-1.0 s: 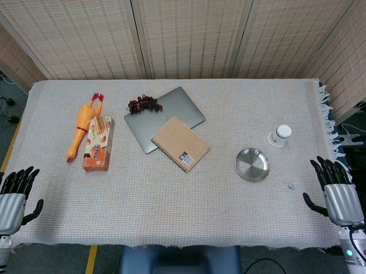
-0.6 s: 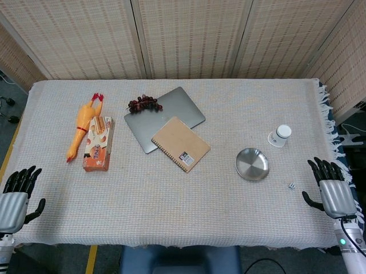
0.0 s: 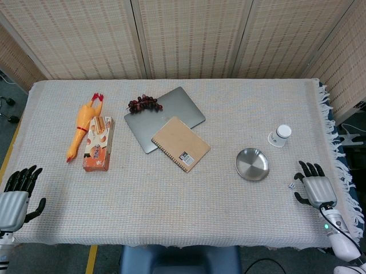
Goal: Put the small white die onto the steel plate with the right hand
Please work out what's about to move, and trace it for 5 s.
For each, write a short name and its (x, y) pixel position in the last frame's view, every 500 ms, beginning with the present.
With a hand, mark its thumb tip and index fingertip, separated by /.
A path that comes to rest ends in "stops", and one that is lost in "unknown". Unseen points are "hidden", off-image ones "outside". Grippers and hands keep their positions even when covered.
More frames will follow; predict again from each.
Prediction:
small white die: (292, 186) (292, 186) (291, 187) (283, 175) (255, 166) (254, 168) (254, 168) (254, 168) (254, 168) hidden hidden
white paper cup: (280, 136) (280, 136) (280, 136) (280, 136) (280, 136) (280, 136) (280, 136) (280, 135) (269, 143) (259, 158) (255, 159)
right robot hand: (296, 194)/(295, 178) (295, 192)/(292, 180) (292, 191)/(290, 183) (283, 179)/(283, 171) (259, 169)/(255, 152) (274, 155)/(271, 128) (275, 146)/(275, 123) (275, 140)/(276, 132) (265, 147)/(267, 142) (255, 160)/(256, 155) (250, 161)/(251, 156)

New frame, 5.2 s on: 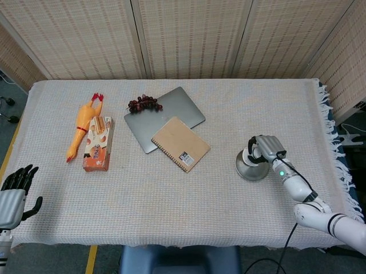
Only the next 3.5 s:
white paper cup: (254, 155) (257, 165) (256, 157) (257, 162) (257, 162) (266, 153) (285, 154) (288, 156)
right robot hand: (249, 157)/(250, 152) (252, 168)/(253, 164) (250, 159)/(251, 155) (252, 165)/(253, 160) (251, 165)/(252, 160) (262, 154)/(264, 150) (278, 155)/(280, 150) (284, 154)/(285, 132)

